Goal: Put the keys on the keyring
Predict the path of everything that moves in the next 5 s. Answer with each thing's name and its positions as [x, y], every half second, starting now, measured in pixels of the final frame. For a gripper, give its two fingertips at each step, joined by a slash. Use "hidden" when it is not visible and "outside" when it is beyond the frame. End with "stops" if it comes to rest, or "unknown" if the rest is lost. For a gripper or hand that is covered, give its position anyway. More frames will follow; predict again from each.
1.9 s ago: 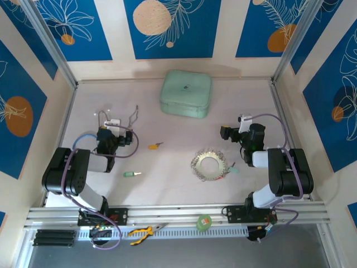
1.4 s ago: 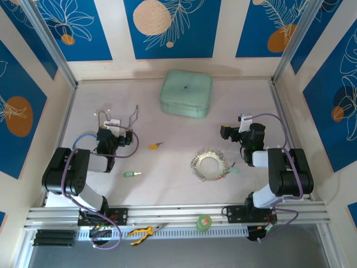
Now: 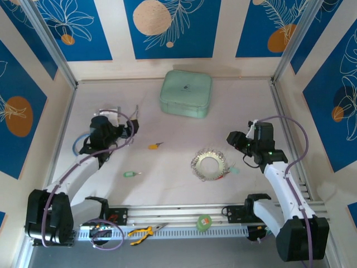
large metal keyring with keys: [210, 165] [210, 165] [210, 165] [210, 165] [210, 165] [210, 165] [208, 164] [194, 157] [192, 158] stops
robot's left gripper: [119, 120]/[135, 120] [158, 145]/[170, 147] [173, 159]/[182, 160] [183, 170]/[189, 170] [187, 168]/[191, 167] [192, 166]/[195, 164] [191, 162]/[191, 162] [177, 153]/[177, 153] [163, 151]/[174, 149] [143, 153]/[154, 151] [143, 151]/[153, 149]
robot's right gripper: [230, 137]/[236, 141] [219, 145]/[223, 147] [210, 140]/[215, 140] [202, 137]/[207, 137] [206, 141]/[210, 141] [208, 143]/[212, 143] [210, 141]/[213, 142] [204, 146]/[208, 146] [199, 150]/[202, 150] [193, 172]/[199, 173] [190, 170]/[194, 172]

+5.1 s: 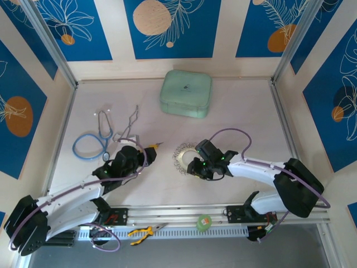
large metal keyring with keys: [191, 159] [191, 159] [191, 159] [191, 159] [191, 160] [193, 165] [191, 166] stops
robot's right gripper: [190, 171]/[194, 173] [187, 174]/[191, 175] [186, 171]/[189, 172] [186, 171]/[187, 172] [188, 171]/[188, 172] [197, 177]/[197, 178] [190, 179]/[191, 179] [186, 179]/[190, 179] [187, 179]/[191, 179] [190, 182]/[195, 184] [187, 179]/[190, 181]

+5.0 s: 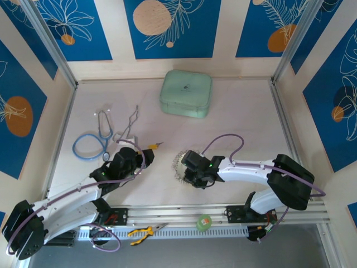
robot's right gripper: [187, 179]/[190, 181] [187, 180]/[190, 182] [187, 180]/[189, 182] [191, 180]/[191, 180] [197, 183]/[198, 183] [194, 185]/[194, 185] [192, 186]/[195, 185] [192, 184]/[197, 184] [194, 186]/[199, 188] [190, 185]/[194, 187] [191, 185]/[192, 186]

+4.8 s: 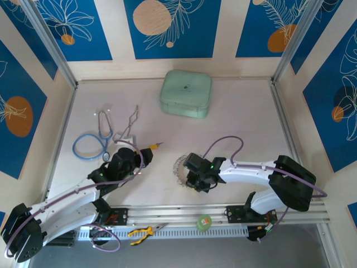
large metal keyring with keys: [191, 171] [189, 170] [191, 166] [190, 170] [188, 176] [192, 184] stops
robot's left gripper: [139, 151]/[149, 149] [138, 151]/[148, 150] [153, 139]/[163, 144] [179, 147]/[181, 154] [184, 158]/[184, 164] [184, 162]/[184, 169] [180, 155]/[184, 162] [172, 160]/[180, 162] stops
robot's right gripper: [190, 185]/[193, 186] [193, 184]/[193, 184] [197, 167]/[197, 167] [194, 167]/[195, 167] [192, 168]/[192, 167] [191, 168]/[191, 168] [204, 170]/[208, 170] [205, 176]/[211, 178] [202, 171]/[206, 172] [204, 173]/[207, 174] [204, 174]/[206, 174]

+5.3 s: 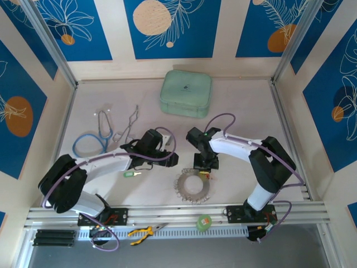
large metal keyring with keys: [193, 185] [191, 180] [189, 175] [187, 170] stops
robot's left gripper: [168, 159]/[177, 160] [165, 154]/[174, 156] [163, 154]/[172, 157] [164, 153]/[173, 155] [164, 153]/[173, 155] [164, 153]/[173, 155] [164, 153]/[172, 155] [164, 157]/[172, 159] [164, 168]/[172, 169] stops
robot's right gripper: [205, 171]/[205, 171] [189, 153]/[189, 153] [194, 152]/[200, 153] [199, 165]/[209, 166] [200, 165]/[208, 166] [203, 166]/[208, 166] [206, 167]/[208, 167] [204, 139]/[211, 137] [210, 164]/[211, 157] [208, 171]/[207, 163] [208, 172]/[207, 165]

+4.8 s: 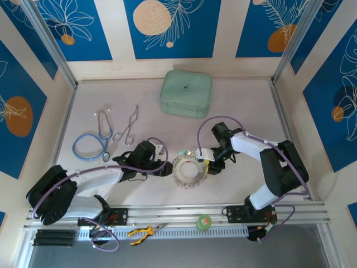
large metal keyring with keys: [189, 170] [189, 170] [189, 170] [188, 171] [181, 169] [175, 167] [172, 167] [171, 168] [170, 166] stops
robot's left gripper: [164, 168]/[172, 169] [164, 168]/[172, 169] [164, 167]/[171, 169] [162, 167]/[170, 168] [158, 155]/[165, 158] [164, 152]/[166, 155] [175, 159]/[176, 163] stops
robot's right gripper: [208, 172]/[207, 165] [208, 171]/[207, 165] [207, 172]/[206, 167] [206, 170]/[206, 170] [199, 162]/[199, 162] [187, 164]/[187, 164] [183, 164]/[183, 163] [186, 165]/[186, 165] [184, 163]/[184, 163] [182, 163]/[182, 162] [179, 163]/[179, 162]

